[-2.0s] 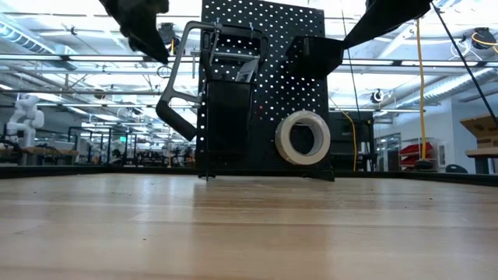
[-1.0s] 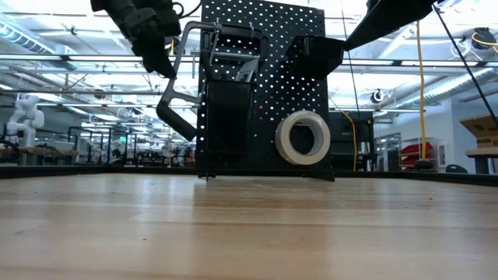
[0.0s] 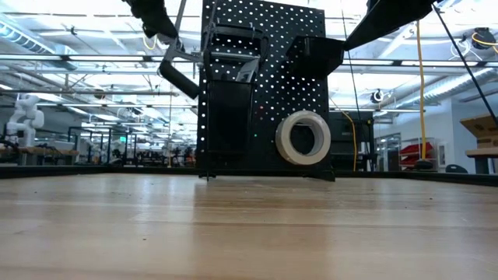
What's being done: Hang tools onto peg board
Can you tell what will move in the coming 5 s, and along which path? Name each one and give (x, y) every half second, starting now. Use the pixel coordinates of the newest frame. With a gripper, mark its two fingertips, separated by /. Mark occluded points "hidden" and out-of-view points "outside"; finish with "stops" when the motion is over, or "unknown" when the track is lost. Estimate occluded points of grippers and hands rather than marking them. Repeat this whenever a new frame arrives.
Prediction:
grey hacksaw with black handle: (189, 38) (177, 16) (179, 6) (204, 5) (207, 9) (199, 9) (210, 17) (221, 26) (224, 27) (224, 27) hidden
robot's left gripper: (176, 38)/(176, 38) (164, 16)/(163, 15) outside outside outside outside outside (211, 12)/(211, 10) (210, 9)/(210, 8) (189, 13)/outside outside
robot's right gripper: (347, 46)/(343, 49) (337, 24)/(335, 30) outside outside outside outside outside outside outside outside outside

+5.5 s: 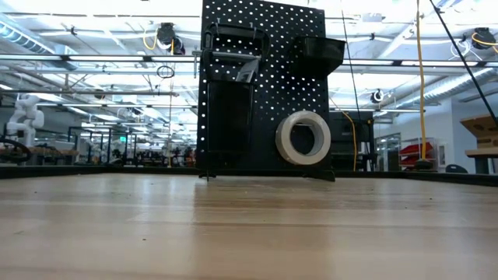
grey hacksaw with black handle: hidden hidden hidden hidden hidden (233, 4) (229, 13) (226, 23) (226, 34) (210, 50) (190, 69)
robot's left gripper: outside outside outside outside outside (184, 4)/outside (183, 15)/(182, 10) (182, 26)/(181, 21) (186, 36)/(186, 31) (186, 37)/(186, 32) (185, 40)/(185, 34)
robot's right gripper: outside outside outside outside outside outside/(324, 12) (320, 9)/(326, 24) stops

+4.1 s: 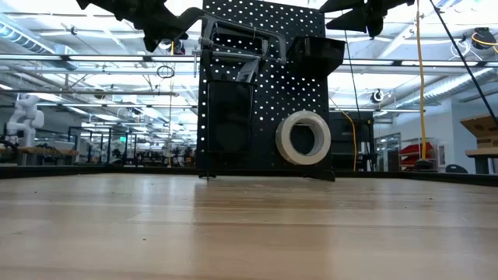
grey hacksaw with black handle: (226, 36) (206, 54) (186, 72) (169, 111) (135, 167) (115, 173) (115, 173) (115, 173) (115, 173) (110, 163) (103, 151)
robot's left gripper: (186, 36)/(186, 31) (185, 38)/(185, 33) (185, 43)/(185, 33) (185, 44)/(185, 34) (182, 47)/(182, 37) (153, 92)/(154, 84) (127, 134)/(124, 132) (107, 164)/(100, 164) (99, 176)/(90, 177) (90, 177)/(87, 177) (82, 158)/(82, 158)

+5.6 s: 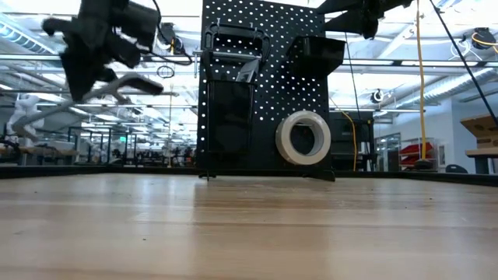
grey hacksaw with black handle: (87, 107) (84, 37) (70, 6) (62, 12) (73, 16) (82, 21) (149, 26) (187, 16) (183, 2) hidden hidden
robot's left gripper: (74, 101)/(74, 101) (82, 13)/(82, 11) outside outside outside outside outside outside outside outside outside
robot's right gripper: (316, 12)/(321, 27) outside outside outside outside outside outside outside outside outside outside

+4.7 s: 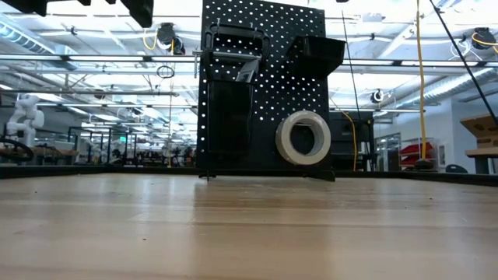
grey hacksaw with black handle: hidden hidden hidden (286, 2) (268, 9) (249, 19) (249, 29) (249, 32) (250, 35) (253, 42) (252, 36)
robot's left gripper: outside outside outside outside (205, 5)/(205, 4) (205, 14)/(205, 13) (209, 22)/(209, 22) (206, 28)/(206, 27) (206, 28)/(206, 27) (210, 36)/(210, 35) (212, 21)/(212, 20)
robot's right gripper: outside outside outside outside outside stops

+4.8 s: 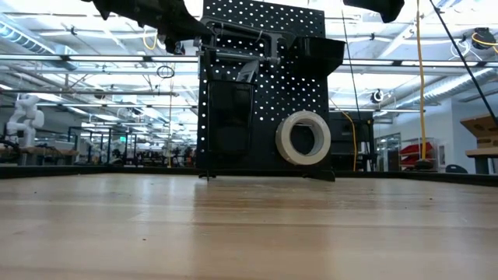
grey hacksaw with black handle: (254, 43) (250, 25) (247, 11) hidden hidden hidden hidden hidden hidden hidden (267, 12)
robot's left gripper: (210, 35)/(210, 35) (210, 13)/(210, 12) (201, 4)/(201, 3) outside outside outside outside outside outside outside outside
robot's right gripper: outside/(344, 1) outside/(344, 2) outside/(344, 4) outside outside outside outside outside outside outside outside

